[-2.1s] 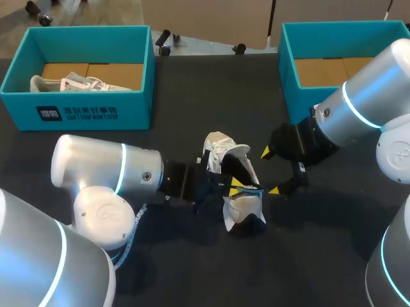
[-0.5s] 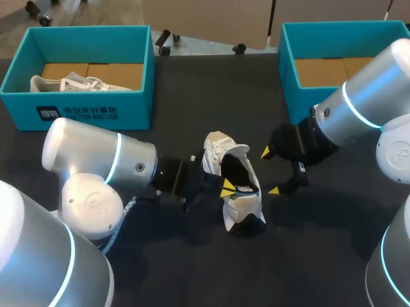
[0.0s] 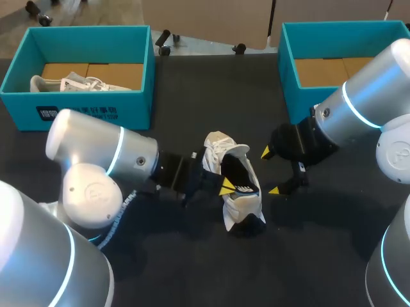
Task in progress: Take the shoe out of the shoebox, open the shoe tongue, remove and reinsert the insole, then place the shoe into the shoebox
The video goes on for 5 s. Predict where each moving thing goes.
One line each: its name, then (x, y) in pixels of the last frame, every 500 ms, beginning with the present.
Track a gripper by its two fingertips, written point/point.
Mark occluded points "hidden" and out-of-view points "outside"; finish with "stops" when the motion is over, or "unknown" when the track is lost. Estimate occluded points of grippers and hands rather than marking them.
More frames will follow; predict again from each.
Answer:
robot's left gripper: (233, 189)/(233, 190) (231, 184)/(229, 191) (237, 178)/(231, 195) (240, 180)/(234, 196) (244, 186)/(240, 196) (240, 189)/(240, 191) (236, 188)/(236, 189) (242, 177)/(235, 192) (242, 180)/(237, 190) (240, 194)/(239, 195) (242, 175)/(234, 193)

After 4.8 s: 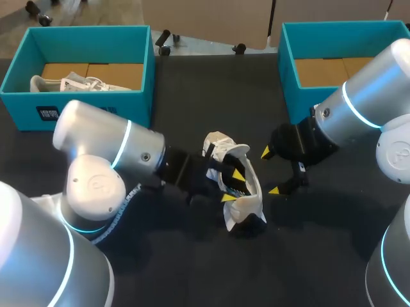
robot's left gripper: (242, 182)/(236, 196) (239, 169)/(231, 186) (235, 162)/(227, 177) (231, 147)/(219, 160) (218, 140)/(217, 141) (218, 135)/(217, 135) (219, 134)/(218, 135) (219, 134)/(219, 134) (218, 136)/(217, 136) (229, 152)/(229, 152) (236, 175)/(235, 175)
robot's right gripper: (272, 192)/(265, 161) (272, 192)/(265, 161) (272, 192)/(265, 161) (272, 192)/(265, 161) (272, 192)/(265, 161) (287, 185)/(282, 155) (310, 168)/(307, 138) (341, 153)/(330, 122) (352, 143)/(339, 112) stops

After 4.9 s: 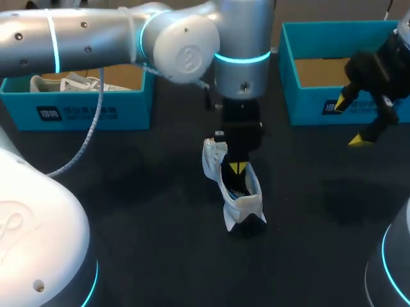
robot's left gripper: (237, 170)/(237, 171) (236, 186)/(235, 186) (229, 186)/(229, 186) (231, 192)/(230, 192) (227, 191)/(227, 191) (227, 198)/(227, 198) (230, 202)/(230, 202) (231, 202)/(230, 202) (241, 198)/(240, 198) (245, 207)/(245, 207) (245, 188)/(244, 188)

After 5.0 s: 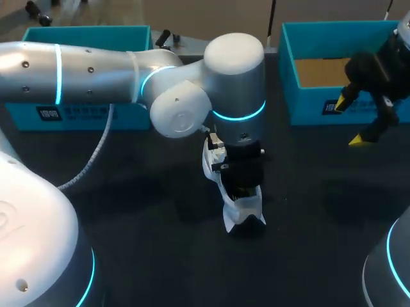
robot's left gripper: (245, 188)/(244, 188) (239, 195)/(238, 195) (238, 181)/(237, 182) (240, 173)/(227, 175) (251, 173)/(219, 181) (251, 165)/(219, 173) (249, 150)/(217, 159) (240, 157)/(226, 161) (241, 164)/(226, 169) (247, 154)/(221, 171) (246, 151)/(222, 172)

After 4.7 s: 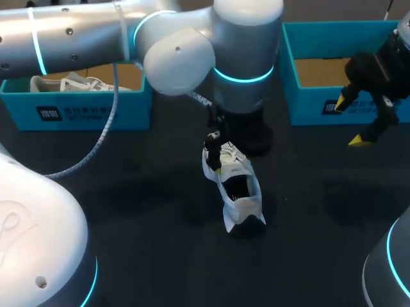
white sneaker: (234, 185) (234, 185) (234, 185) (234, 185) (234, 185) (234, 185) (233, 183) (232, 180) (230, 160) (231, 130) (229, 108)
robot's left gripper: (246, 154)/(218, 171) (241, 154)/(222, 179) (233, 167)/(231, 199) (231, 181)/(248, 212) (238, 197)/(256, 228) (241, 204)/(256, 233) (243, 218)/(248, 229) (247, 223)/(249, 229) (240, 204)/(241, 210) (239, 172)/(239, 177) (230, 151)/(229, 156)

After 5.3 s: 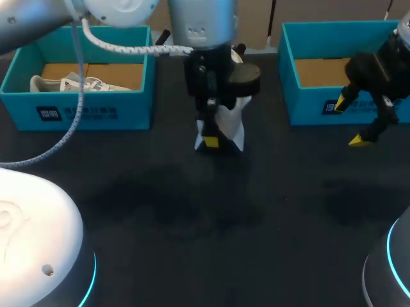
white sneaker: (224, 101) (190, 80) (154, 61) (112, 54) (73, 47) (47, 38) (29, 30) (22, 19) (20, 7) (29, 1) (40, 4)
robot's left gripper: (215, 140)/(213, 145) (174, 109)/(172, 113) (134, 94)/(131, 97) (88, 84)/(84, 87) (51, 78)/(48, 81) (25, 69)/(21, 72) (8, 59)/(5, 62) (3, 48)/(0, 51) (5, 34)/(3, 37) (18, 22)/(16, 25) (18, 21)/(16, 24)

